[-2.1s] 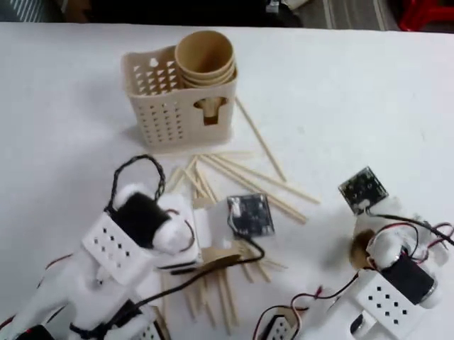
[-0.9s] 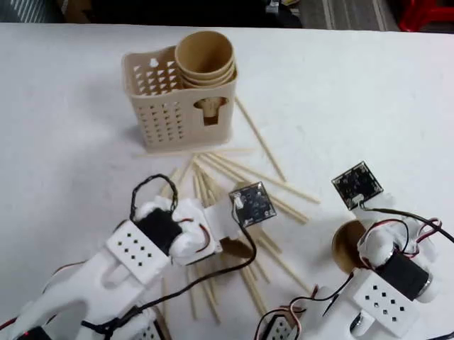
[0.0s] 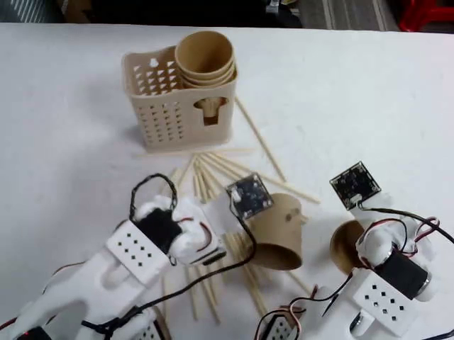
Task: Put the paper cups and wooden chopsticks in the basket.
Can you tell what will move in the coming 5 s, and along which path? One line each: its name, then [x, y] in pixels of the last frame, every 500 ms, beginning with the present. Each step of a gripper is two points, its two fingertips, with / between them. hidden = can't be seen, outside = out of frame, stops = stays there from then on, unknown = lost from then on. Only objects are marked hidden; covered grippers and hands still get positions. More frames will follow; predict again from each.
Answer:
brown paper cup: [277, 232] [277, 232] [279, 233] [277, 227] [260, 212] [217, 184] [187, 167] [181, 165] stops
brown paper cup: [356, 247] [356, 247] [356, 247] [356, 247] [351, 234] [328, 185] [274, 108] [231, 57] [223, 52] [215, 47] [207, 42]
left gripper: [231, 248]/[219, 227] [260, 254]/[245, 235] [267, 254]/[252, 242] [260, 237]/[249, 229] [239, 216]/[231, 208] [191, 187]/[185, 178] [161, 177]/[157, 168] [156, 176]/[152, 166] stops
right gripper: [362, 235]/[371, 229] [362, 235]/[371, 229] [362, 235]/[371, 229] [363, 235]/[371, 229] [361, 224]/[370, 219] [347, 181]/[357, 176] [302, 103]/[312, 97] [262, 51]/[275, 41] [250, 49]/[262, 40] [238, 46]/[249, 40] [226, 44]/[236, 39]

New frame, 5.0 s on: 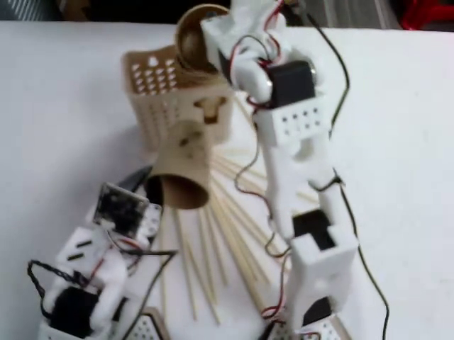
brown paper cup: [181, 165] [174, 161] [167, 157] [160, 154] [173, 117] [187, 80] [197, 52] [196, 55] [199, 57] [202, 58] [208, 67]
brown paper cup: [207, 42] [206, 48] [205, 53] [204, 58] [205, 60] [205, 61] [205, 63] [205, 64] [205, 65] [205, 66] [209, 72]
left gripper: [156, 176]/[152, 166] [146, 178]/[142, 165] [136, 180]/[131, 164] [126, 181]/[121, 162] [144, 137]/[138, 122] [163, 92]/[155, 83] [177, 57]/[169, 51] [177, 59]/[168, 54] [182, 64]/[172, 59] [186, 68]/[177, 64] [199, 76]/[180, 68]
right gripper: [226, 44]/[236, 39] [242, 70]/[255, 66] [259, 96]/[275, 92] [275, 122]/[295, 119] [284, 130]/[305, 128] [293, 139]/[315, 138] [301, 145]/[323, 145] stops

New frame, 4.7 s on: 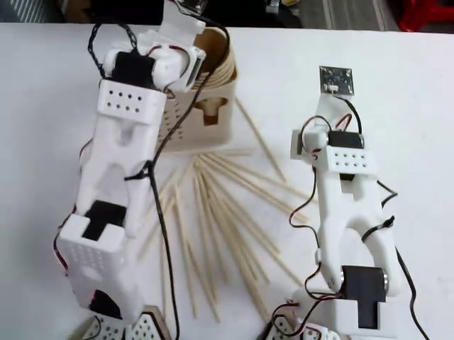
brown paper cup: [203, 59] [209, 67] [203, 60] stops
wooden chopsticks: [255, 188] [255, 188] [255, 188] [255, 188] [255, 188] [255, 189] [255, 189] [255, 191] [258, 198] [261, 204] [283, 191]
wooden chopstick: [267, 178] [267, 178] [267, 178] [267, 178] [267, 178] [267, 179] [267, 179] [266, 182] [264, 194] [262, 206] [279, 193]
left gripper: [189, 70]/[177, 65] [202, 76]/[181, 67] [196, 71]/[173, 63] [161, 89]/[135, 81] [126, 106]/[97, 100] [116, 129]/[89, 124] [122, 155]/[99, 152] [127, 177]/[108, 175] stops
right gripper: [301, 145]/[323, 145] [301, 145]/[323, 145] [298, 146]/[320, 146] [285, 152]/[307, 149] [272, 158]/[295, 153] [260, 170]/[281, 160] [249, 187]/[268, 170] [241, 200]/[257, 180] [248, 202]/[259, 188] [254, 204]/[261, 196] [280, 195]/[287, 190]

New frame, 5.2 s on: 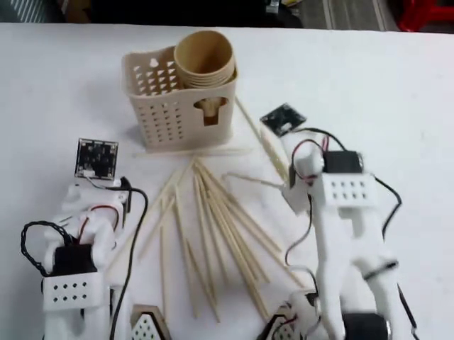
wooden chopsticks: [292, 186] [282, 144] [221, 74] [173, 50] [156, 51] [154, 67] [148, 84] stops
wooden chopstick: [285, 188] [285, 144] [235, 237] [251, 250] [256, 251] [256, 251] [256, 251] [253, 251] [251, 251] [248, 251] [261, 228]
wooden chopsticks: [234, 221] [234, 221] [234, 221] [234, 221] [234, 221] [234, 221] [234, 221] [233, 224] [232, 227] [231, 229] [250, 211]
left gripper: [125, 178]/[107, 177] [125, 178]/[107, 177] [123, 178]/[106, 177] [116, 176]/[98, 176] stops
right gripper: [290, 191]/[298, 188] [278, 147]/[287, 144] [216, 86]/[231, 83] [164, 43]/[179, 40] [145, 38]/[161, 32] [167, 79]/[185, 72] [203, 138]/[226, 132] [208, 170]/[228, 161] [213, 202]/[231, 191] [219, 234]/[234, 221] [241, 215]/[254, 207]

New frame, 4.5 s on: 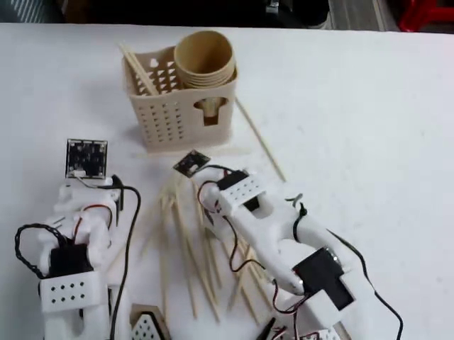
wooden chopstick: [248, 251] [261, 228] [273, 204] [277, 200] [275, 208] [272, 211] stops
wooden chopsticks: [231, 229] [250, 211] [269, 193] [277, 187] [278, 191] [277, 195] stops
wooden chopsticks: [181, 242] [181, 242] [181, 242] [181, 242] [181, 242] [181, 242] [181, 242] [179, 239] [171, 233] [160, 227] [164, 206]
left gripper: [116, 176]/[98, 176] [116, 176]/[98, 176] [116, 176]/[98, 176] [132, 185]/[112, 181] [156, 198]/[131, 188] [170, 198]/[143, 185] [182, 209]/[154, 195] [179, 209]/[155, 199] [175, 210]/[159, 203] [172, 212]/[165, 208] [175, 203]/[168, 198]
right gripper: [219, 234]/[234, 221] [241, 215]/[254, 207] [264, 197]/[274, 192] [273, 192]/[282, 189] [273, 195]/[281, 193] [271, 199]/[279, 197] stops

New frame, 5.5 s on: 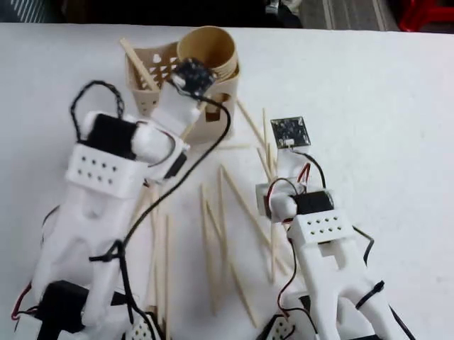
wooden chopstick: [272, 212] [272, 212] [272, 212] [272, 214] [272, 215] [273, 206] [276, 193] [266, 227] [256, 261] [250, 282] [250, 282]
wooden chopsticks: [277, 196] [277, 196] [277, 196] [277, 197] [277, 198] [278, 185] [280, 161] [243, 117] [207, 73] [177, 41] [163, 32]
wooden chopsticks: [168, 159] [160, 96] [131, 42] [145, 49] [160, 55] [169, 69] stops
left gripper: [172, 164]/[165, 160] [162, 103]/[154, 99] [144, 18]/[126, 17] [153, 31]/[139, 29] [162, 44]/[152, 41] [149, 62]/[127, 58] [125, 85]/[101, 82] [120, 117]/[97, 115] [115, 148]/[94, 148] [113, 170]/[94, 170] [116, 176]/[98, 175]
right gripper: [271, 200]/[279, 198] [271, 200]/[279, 198] [271, 200]/[279, 198] [271, 202]/[279, 199] [271, 203]/[279, 200] [272, 188]/[282, 186] [273, 163]/[286, 163] [236, 115]/[249, 114] [198, 67]/[213, 65] [167, 26]/[184, 24] [150, 1]/[170, 0]

